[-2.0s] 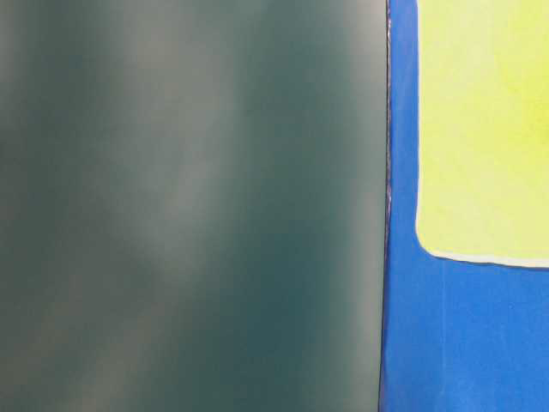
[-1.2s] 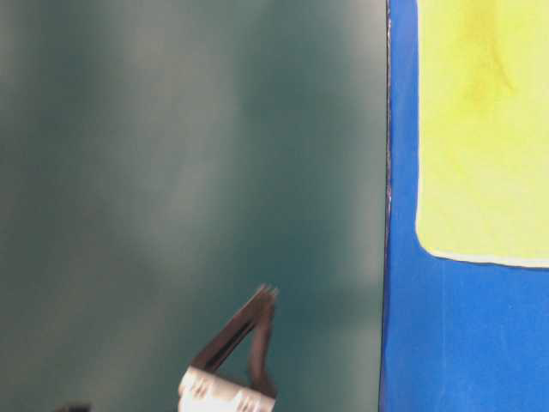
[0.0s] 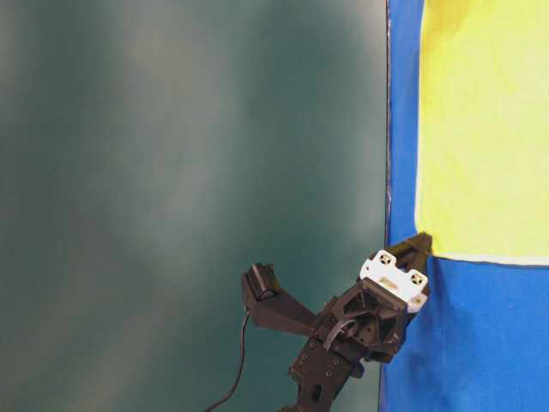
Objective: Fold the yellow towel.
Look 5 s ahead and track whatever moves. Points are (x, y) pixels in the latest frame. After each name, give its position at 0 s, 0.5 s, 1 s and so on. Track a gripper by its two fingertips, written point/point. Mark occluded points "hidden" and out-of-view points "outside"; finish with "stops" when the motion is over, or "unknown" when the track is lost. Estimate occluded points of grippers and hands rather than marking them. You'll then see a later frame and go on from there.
yellow towel: (484, 129) (483, 129) (470, 127) (492, 125) (513, 128) (515, 134) (515, 134) (515, 134) (515, 134) (517, 135) (469, 138)
left gripper: (429, 236)/(425, 233) (424, 235)/(419, 233) (402, 230)/(397, 227) (489, 223)/(484, 219) (547, 245)/(547, 240) (547, 246)/(547, 242) (504, 239)/(480, 234) (459, 226)/(447, 220) (499, 226)/(490, 220) (502, 230)/(496, 225) (398, 237)/(393, 233)

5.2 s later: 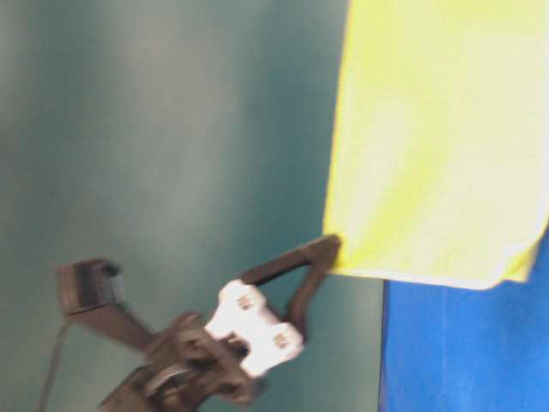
yellow towel: (442, 140) (409, 140) (387, 105) (395, 89) (406, 41) (378, 8) (418, 48) (476, 103) (474, 112) (485, 130) (485, 130)
left gripper: (339, 240)/(335, 236) (314, 240)/(309, 235) (302, 168)/(294, 163) (301, 61)/(291, 56) (297, 8)/(287, 7) outside outside (532, 90)/(521, 85) (545, 116)/(527, 116) (494, 163)/(450, 177) (318, 285)/(305, 277)
right gripper: outside outside (266, 22)/(261, 27) (263, 97)/(258, 101) (260, 66)/(255, 69) outside outside (354, 175)/(348, 179) (357, 174)/(351, 178) (353, 163)/(346, 168) (296, 92)/(289, 97)

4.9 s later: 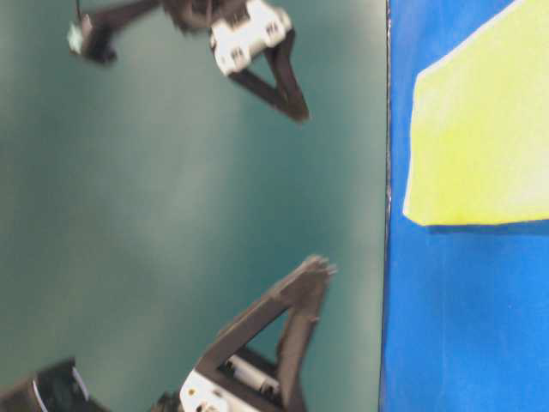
yellow towel: (485, 130) (485, 130) (485, 130) (485, 130) (486, 130) (484, 129) (475, 129) (466, 129) (473, 123) (487, 115) (501, 114)
left gripper: (330, 268)/(317, 258) (278, 337)/(267, 332) (275, 313)/(264, 309) (296, 242)/(285, 238) (382, 214)/(374, 210) (422, 198)/(416, 193) (399, 197)/(393, 192) (376, 195)/(371, 191) (400, 198)/(394, 193) (450, 203)/(443, 198) (501, 203)/(493, 198)
right gripper: (307, 117)/(300, 121) (263, 14)/(255, 18) (268, 9)/(263, 10) (314, 48)/(307, 52) (389, 82)/(384, 87) (423, 101)/(419, 106) (403, 98)/(398, 103) (382, 95)/(377, 100) (398, 73)/(392, 79) (433, 41)/(427, 48) (474, 35)/(467, 42)

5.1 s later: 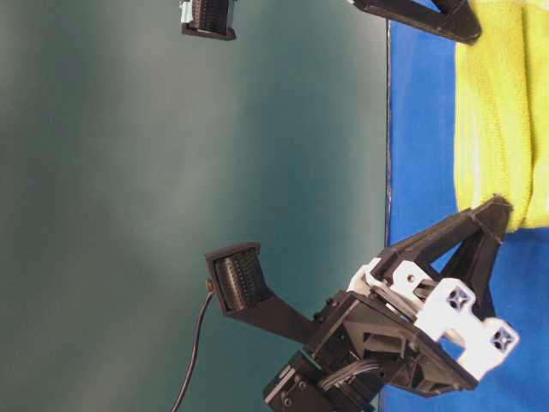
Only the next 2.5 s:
left gripper: (509, 203)/(500, 197) (468, 228)/(432, 225) (329, 281)/(302, 261) outside outside outside
right gripper: (479, 34)/(473, 42) (436, 20)/(420, 28) (309, 6)/(302, 10) outside outside outside

